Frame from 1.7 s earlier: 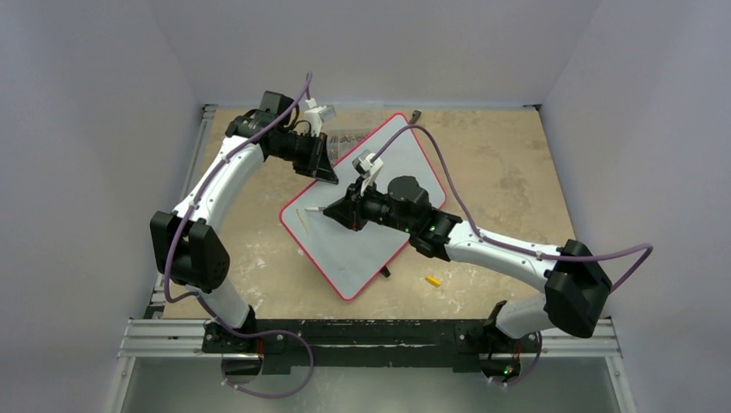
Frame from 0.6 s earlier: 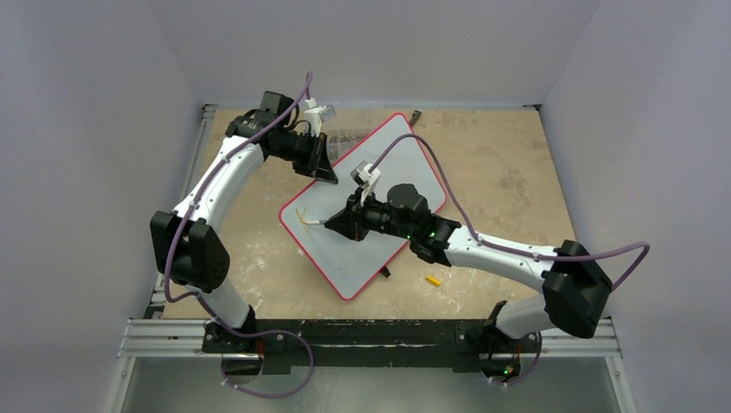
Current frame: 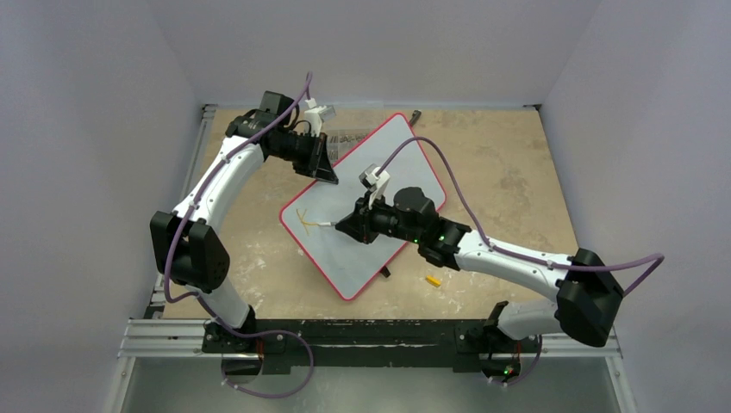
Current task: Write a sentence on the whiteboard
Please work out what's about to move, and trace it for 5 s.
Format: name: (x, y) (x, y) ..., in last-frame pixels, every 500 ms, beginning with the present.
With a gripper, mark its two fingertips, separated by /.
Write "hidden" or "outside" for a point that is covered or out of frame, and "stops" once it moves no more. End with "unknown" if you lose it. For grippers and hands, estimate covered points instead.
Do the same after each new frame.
white marker: (332, 225) (330, 222) (328, 218) (333, 212) (329, 210) (328, 219) (337, 220) (337, 213) (337, 206) (343, 197) (343, 192)
robot's right gripper: (338, 225)/(339, 224) (337, 220)/(338, 219) (333, 219)/(333, 218) (340, 211)/(341, 210) (333, 209)/(333, 208) (334, 221)/(335, 221) (345, 220)/(346, 220) (347, 214)/(348, 214) (342, 207)/(343, 206) (345, 201)/(346, 200) (351, 193)/(351, 193)

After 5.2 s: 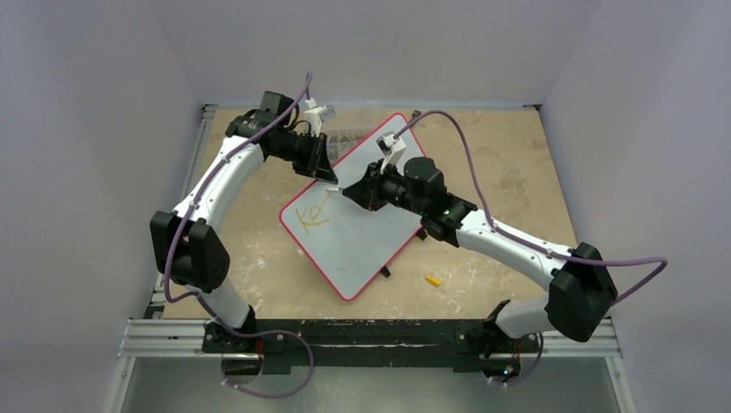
white marker: (340, 191) (340, 199) (341, 205) (348, 196) (356, 186) (354, 180) (356, 185) (357, 184) (359, 184) (353, 180) (356, 176)
robot's right gripper: (345, 191)/(346, 191) (343, 198)/(344, 197) (347, 207)/(347, 207) (356, 205)/(357, 205) (361, 188)/(362, 188) (359, 181)/(360, 180) (360, 184)/(361, 184) (369, 203)/(370, 203) (363, 185)/(364, 185) (359, 179)/(359, 179) (362, 174)/(363, 173)

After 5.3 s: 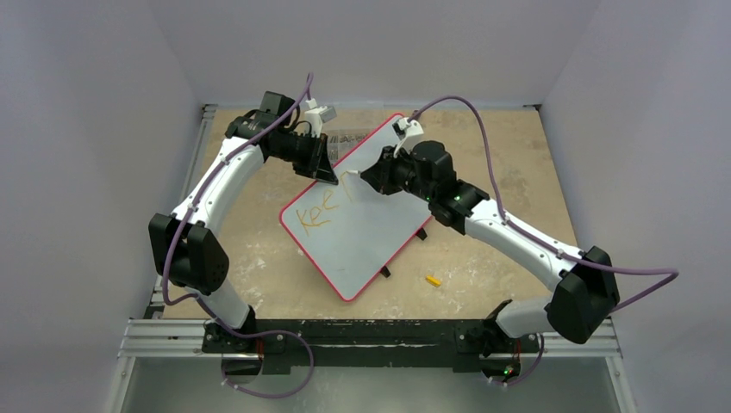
white marker: (359, 173) (360, 179) (359, 183) (365, 182) (379, 189) (383, 202) (378, 195) (372, 178) (373, 178) (377, 186) (373, 173)
robot's right gripper: (364, 174)/(365, 174) (365, 179)/(366, 179) (362, 186)/(363, 185) (369, 182)/(370, 182) (383, 195)/(384, 195) (385, 207)/(386, 207) (384, 196)/(385, 196) (375, 173)/(376, 173) (376, 178)/(377, 178) (381, 190)/(382, 190) (375, 172)/(376, 171)

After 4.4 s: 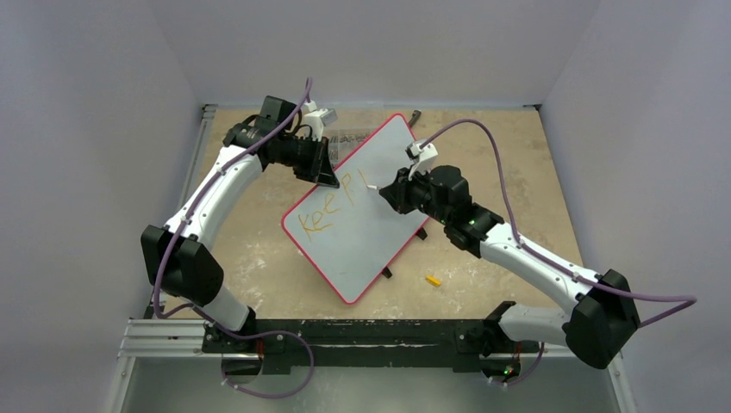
white marker: (378, 188) (373, 174) (376, 173) (377, 176) (374, 168) (378, 170) (385, 178) (390, 175) (388, 165) (385, 161) (385, 168)
robot's right gripper: (382, 190)/(382, 190) (374, 174)/(375, 174) (380, 175)/(381, 175) (384, 186)/(385, 185) (376, 167)/(377, 167) (381, 172)/(382, 172) (387, 184)/(388, 184) (396, 177)/(397, 177) (393, 168)/(394, 168) (387, 162)/(388, 162) (388, 171)/(389, 171)

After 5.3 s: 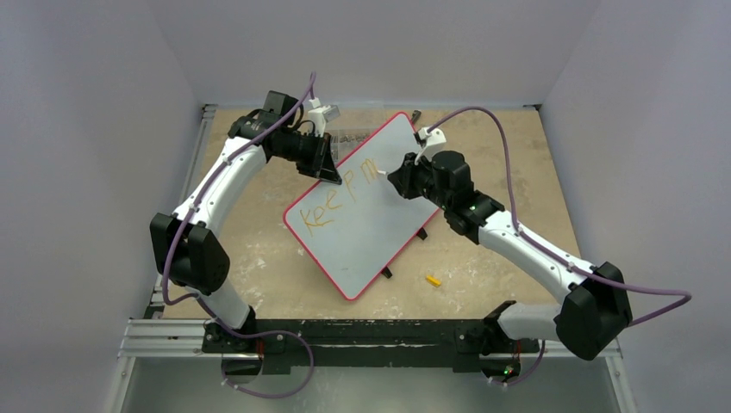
white marker: (387, 175) (386, 164) (384, 163) (384, 162) (385, 160) (388, 158) (393, 156) (400, 152) (405, 152) (405, 157) (404, 160)
robot's right gripper: (390, 176)/(391, 175) (390, 166)/(391, 166) (387, 164)/(388, 164) (390, 159)/(391, 159) (388, 160)/(389, 160) (396, 173)/(397, 173) (390, 151)/(390, 151) (398, 153)/(399, 153) (410, 159)/(411, 158) stops

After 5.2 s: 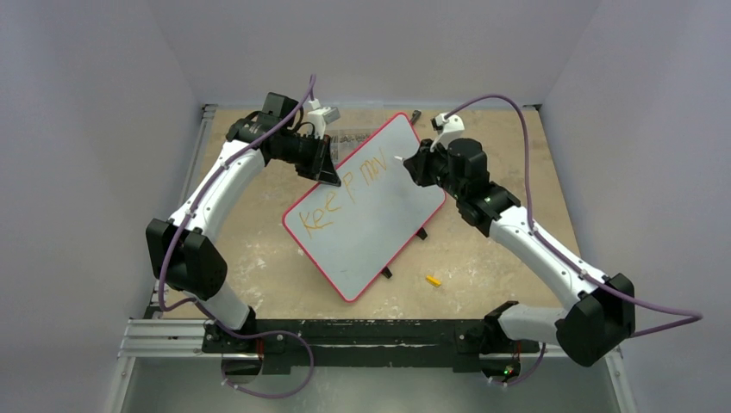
white marker: (403, 161) (397, 159) (396, 159) (399, 162) (398, 158) (394, 147) (396, 148) (400, 148) (404, 157) (400, 148) (401, 144)
robot's right gripper: (407, 161)/(408, 161) (397, 156)/(398, 155) (399, 160)/(400, 160) (403, 169)/(404, 169) (403, 152)/(404, 152) (395, 148)/(396, 148) (401, 148)/(402, 148) (402, 149)/(403, 149) (406, 159)/(407, 159) (403, 148)/(404, 148) (404, 144)/(405, 144)

